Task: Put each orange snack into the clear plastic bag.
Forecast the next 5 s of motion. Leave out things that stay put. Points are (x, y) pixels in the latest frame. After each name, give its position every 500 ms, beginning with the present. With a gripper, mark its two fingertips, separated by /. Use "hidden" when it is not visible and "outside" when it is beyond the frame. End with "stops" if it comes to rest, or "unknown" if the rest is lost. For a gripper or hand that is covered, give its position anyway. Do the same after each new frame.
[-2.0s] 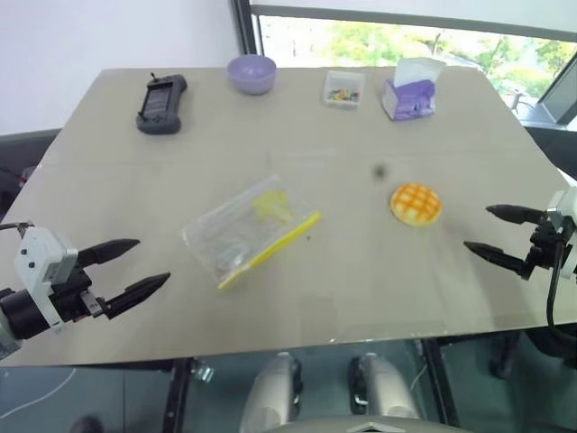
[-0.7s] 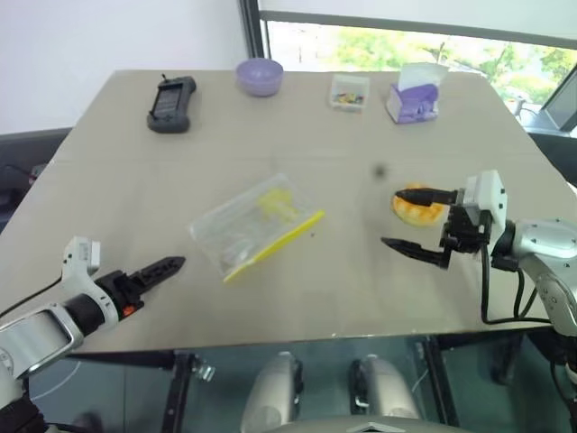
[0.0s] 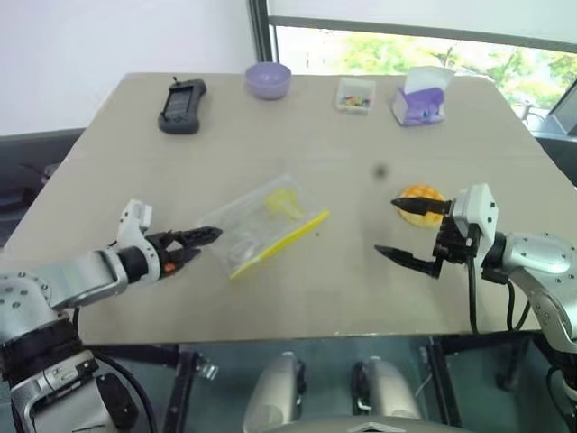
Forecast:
clear plastic bag with yellow zipper: (262, 226) (293, 220) (314, 212) (319, 185) (316, 184) (304, 179) (293, 173) (287, 176) (288, 176) (294, 170) (304, 166)
round orange waffle-pattern bun: (421, 206) (438, 211) (442, 212) (428, 207) (426, 206) (422, 204) stops
left gripper: (223, 231)/(201, 251) (255, 219)/(243, 237) (275, 222)/(271, 226) (285, 178)/(281, 183) (282, 178)/(279, 183) (276, 178)/(284, 190) (270, 178)/(288, 198) (276, 182)/(294, 205) (279, 181)/(296, 203) (271, 181)/(274, 185) (276, 169)/(279, 172)
right gripper: (390, 201)/(374, 246) (392, 198)/(373, 244) (371, 203)/(356, 250) (347, 189)/(337, 227) (350, 180)/(345, 213) (338, 179)/(334, 197) (325, 177)/(324, 181) (315, 176)/(313, 180) (313, 175)/(311, 180) (329, 175)/(327, 180) (328, 169)/(325, 172)

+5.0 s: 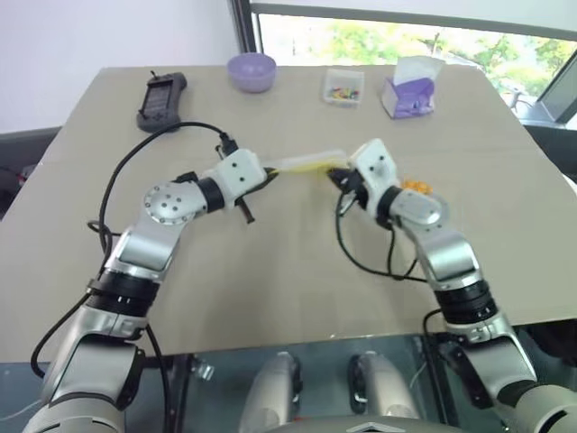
clear plastic bag with yellow zipper: (304, 166) (307, 168) (307, 168) (310, 168) (312, 168) (312, 168) (311, 170) (313, 172) (314, 172) (315, 176) (316, 180)
left gripper: (276, 169)/(279, 172) (279, 170)/(282, 174) (281, 173)/(284, 177) (283, 172)/(286, 176) (285, 171)/(289, 174) (286, 172)/(289, 176) (286, 176)/(289, 180) (286, 179)/(289, 182) (288, 179)/(291, 183) (288, 180)/(292, 183) (297, 185)/(299, 189)
right gripper: (328, 169)/(325, 172) (307, 167)/(305, 171) (305, 171)/(302, 176) (317, 164)/(314, 167) (317, 166)/(314, 169) (321, 161)/(312, 173) (325, 152)/(311, 174) (325, 153)/(312, 176) (327, 155)/(315, 178) (324, 161)/(314, 185) (322, 168)/(312, 190)

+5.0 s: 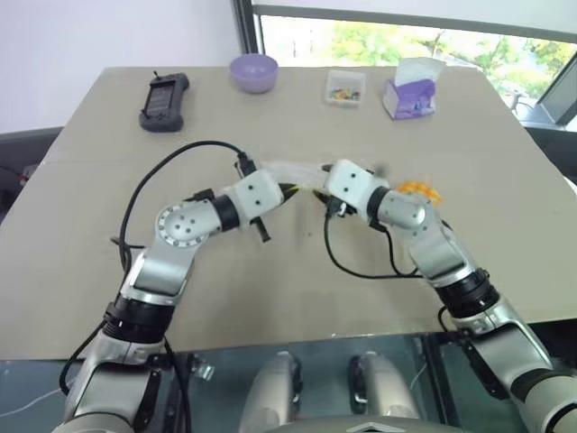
clear plastic bag with yellow zipper: (316, 180) (316, 188) (318, 185) (308, 173) (319, 177) (322, 184) (320, 185) (318, 177) (316, 169) (315, 163) (319, 162)
round orange waffle-pattern bun: (418, 203) (418, 203) (418, 203) hidden (417, 202) (416, 202) (415, 201) (415, 202) (415, 202) (409, 200) (370, 182)
left gripper: (297, 185)/(299, 189) (301, 195)/(304, 199) (291, 189)/(294, 192) (280, 182)/(283, 186) (295, 181)/(298, 185) (298, 188)/(301, 192) (297, 189)/(300, 192) (290, 181)/(293, 184) (284, 173)/(287, 175) (280, 167)/(284, 170) (284, 162)/(288, 165)
right gripper: (322, 168)/(312, 190) (354, 183)/(359, 200) (361, 157)/(336, 189) (367, 160)/(349, 184) (341, 175)/(334, 183) (340, 178)/(330, 192) (350, 179)/(331, 205) (380, 184)/(357, 203) (409, 188)/(384, 201) (414, 190)/(398, 195) (378, 169)/(362, 177)

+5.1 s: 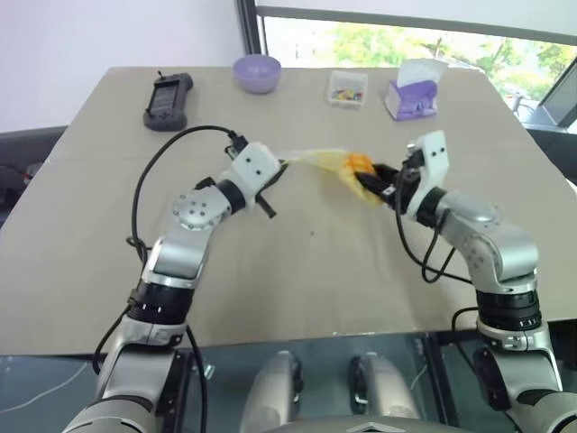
clear plastic bag with yellow zipper: (320, 161) (314, 174) (303, 183) (307, 185) (308, 192) (326, 181) (325, 180) (325, 179) (325, 178) (330, 173) (338, 153)
round orange waffle-pattern bun: (362, 179) (351, 189) (346, 193) (341, 186) (336, 191) (347, 184) (343, 182) (340, 179) (338, 178) (346, 171) (362, 150)
left gripper: (285, 161)/(288, 164) (311, 181)/(314, 185) (308, 198)/(310, 202) (305, 203)/(308, 207) (309, 201)/(312, 205) (292, 175)/(296, 180) (293, 166)/(297, 171) (294, 158)/(298, 162) (296, 154)/(300, 158) (297, 150)/(301, 154) (300, 129)/(304, 134)
right gripper: (371, 165)/(354, 173) (355, 175)/(343, 185) (353, 180)/(341, 189) (353, 176)/(341, 185) (344, 182)/(333, 191) (364, 167)/(347, 184) (370, 174)/(356, 194) (376, 182)/(365, 205) (374, 184)/(365, 202) (377, 169)/(372, 180) (412, 109)/(410, 115)

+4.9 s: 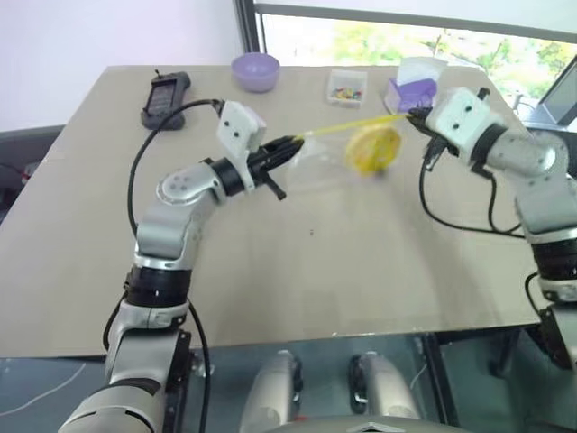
clear plastic bag with yellow zipper: (346, 155) (307, 144) (308, 158) (308, 162) (311, 159) (325, 167) (341, 190) (338, 193) stops
round orange waffle-pattern bun: (373, 149) (316, 157) (314, 167) (312, 171) (316, 168) (334, 176) (361, 195) (355, 196) (352, 199) stops
left gripper: (300, 136)/(304, 141) (301, 101)/(305, 106) (296, 133)/(300, 136) (293, 143)/(298, 147) (294, 141)/(298, 144) (298, 159)/(302, 162) (308, 203)/(312, 207) (308, 199)/(311, 204) stops
right gripper: (408, 111)/(407, 116) (427, 104)/(424, 109) (384, 160)/(372, 178) (359, 179)/(342, 202) (357, 169)/(343, 185) (371, 176)/(368, 181) (395, 204)/(392, 212) (363, 196)/(358, 216) (316, 190)/(313, 212) (314, 186)/(312, 206) (313, 187)/(312, 207)

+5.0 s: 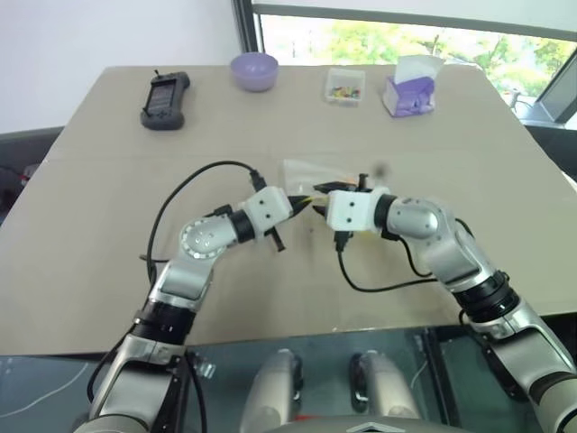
clear plastic bag with yellow zipper: (334, 193) (334, 192) (332, 191) (327, 187) (321, 187) (322, 186) (322, 185) (321, 185) (320, 185) (318, 190) (316, 195)
round orange waffle-pattern bun: (351, 200) (349, 198) (347, 197) (343, 193) (341, 188) (342, 187) (341, 186) (340, 187) (338, 186) (333, 189) (328, 191)
left gripper: (309, 196)/(312, 200) (308, 195)/(311, 199) (306, 192)/(309, 197) (300, 186)/(303, 191) (294, 181)/(298, 187) (293, 180)/(298, 185) (293, 179)/(298, 183) (291, 175)/(296, 179) (291, 177)/(296, 182) (292, 193)/(299, 205) (293, 210)/(302, 228)
right gripper: (313, 187)/(312, 207) (312, 193)/(311, 198) (318, 193)/(317, 198) (338, 193)/(336, 197) (371, 192)/(369, 197) (379, 193)/(377, 198) (382, 191)/(378, 200) (379, 194)/(372, 214) (380, 201)/(376, 209) (385, 202)/(378, 217) (390, 203)/(381, 224)

